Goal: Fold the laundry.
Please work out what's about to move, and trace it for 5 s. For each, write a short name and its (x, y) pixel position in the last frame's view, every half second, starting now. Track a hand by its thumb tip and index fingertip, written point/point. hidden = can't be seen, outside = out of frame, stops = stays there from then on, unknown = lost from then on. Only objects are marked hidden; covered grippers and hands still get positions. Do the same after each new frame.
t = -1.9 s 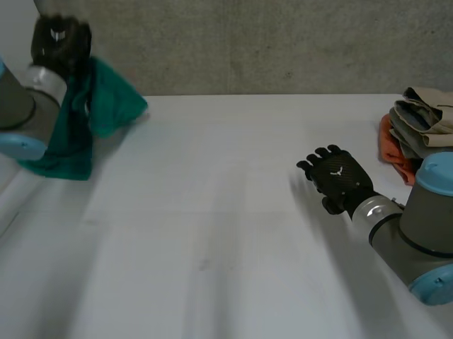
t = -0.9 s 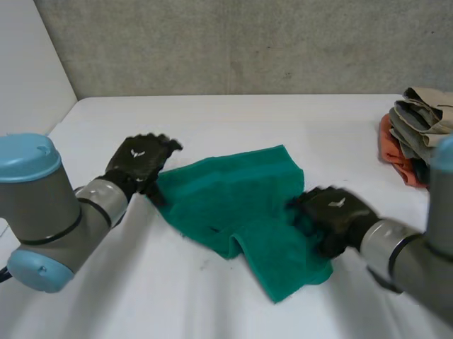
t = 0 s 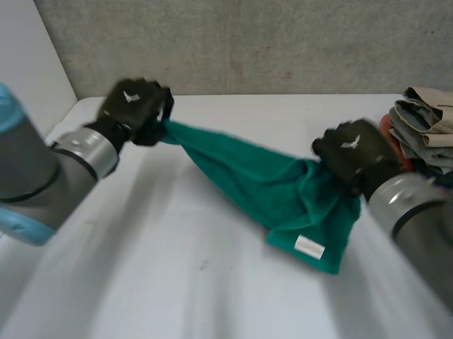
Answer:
green towel: (285, 192) (264, 198) (246, 201) (246, 187) (380, 167) (331, 196) (310, 182) (291, 176) (278, 198) (265, 199) (253, 185)
left robot hand: (160, 134)/(167, 120) (164, 161)/(170, 147) (166, 169)/(171, 153) (159, 160)/(165, 143) (90, 127)/(94, 118) (212, 218)/(228, 154) (213, 197)/(219, 149) (208, 177)/(207, 145) (177, 165)/(182, 143) (162, 179)/(173, 151) (156, 210)/(174, 166)
right robot hand: (333, 180)/(316, 154) (338, 177)/(312, 139) (334, 188)/(315, 156) (335, 172)/(334, 153) (400, 121)/(389, 99) (330, 155)/(319, 129) (324, 145)/(313, 114) (323, 140)/(312, 108) (339, 151)/(328, 134) (348, 171)/(338, 157) (353, 196)/(343, 179)

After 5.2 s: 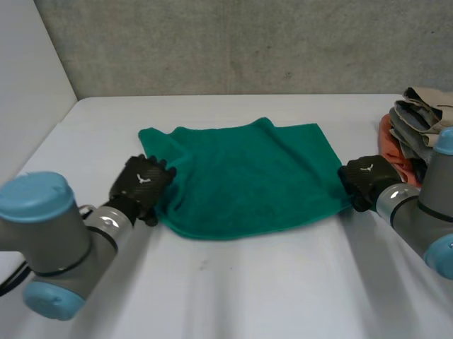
green towel: (248, 179) (248, 179) (249, 181) (258, 170) (261, 160) (256, 169) (248, 188) (241, 208) (232, 202) (230, 200) (239, 200)
left robot hand: (154, 223)/(174, 172) (115, 203)/(130, 174) (160, 209)/(177, 184) (123, 162)/(132, 145) (106, 129)/(115, 115) (106, 139)/(118, 124) (109, 171)/(122, 154) (111, 203)/(125, 183) (121, 189)/(146, 147) (122, 190)/(150, 135) (127, 199)/(155, 141)
right robot hand: (355, 206)/(345, 187) (367, 203)/(358, 188) (366, 210)/(356, 194) (404, 169)/(387, 152) (405, 123)/(391, 108) (393, 126)/(382, 111) (390, 163)/(376, 147) (386, 201)/(371, 183) (359, 159)/(347, 131) (367, 189)/(348, 146) (385, 209)/(373, 183)

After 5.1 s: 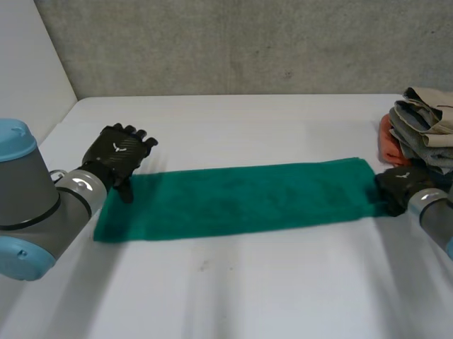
green towel: (241, 201) (233, 207) (227, 212) (227, 215) (217, 220) (217, 220) (216, 219) (238, 205) (351, 138) (442, 84) (442, 88)
left robot hand: (128, 201)/(156, 143) (126, 196)/(154, 134) (128, 194)/(155, 128) (147, 197)/(175, 129) (175, 197)/(195, 124) (169, 207)/(187, 140) (198, 210)/(236, 137) (228, 204)/(286, 124) (229, 174)/(288, 86) (216, 148)/(270, 56) (142, 145)/(177, 60)
right robot hand: (389, 212)/(379, 191) (304, 222)/(283, 191) (247, 221)/(220, 184) (280, 190)/(262, 154) (250, 212)/(222, 150) (268, 212)/(236, 156) (250, 232)/(221, 183) (229, 251)/(202, 208) outside outside outside

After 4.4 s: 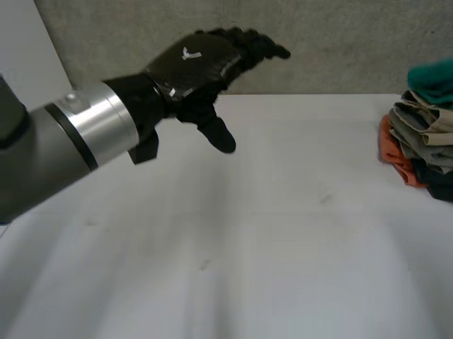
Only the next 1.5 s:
green towel: (442, 83) (442, 87) (443, 91) (443, 95)
left robot hand: (231, 149)/(289, 55) (157, 146)/(196, 59) (83, 143)/(102, 64) (8, 140)/(9, 68)

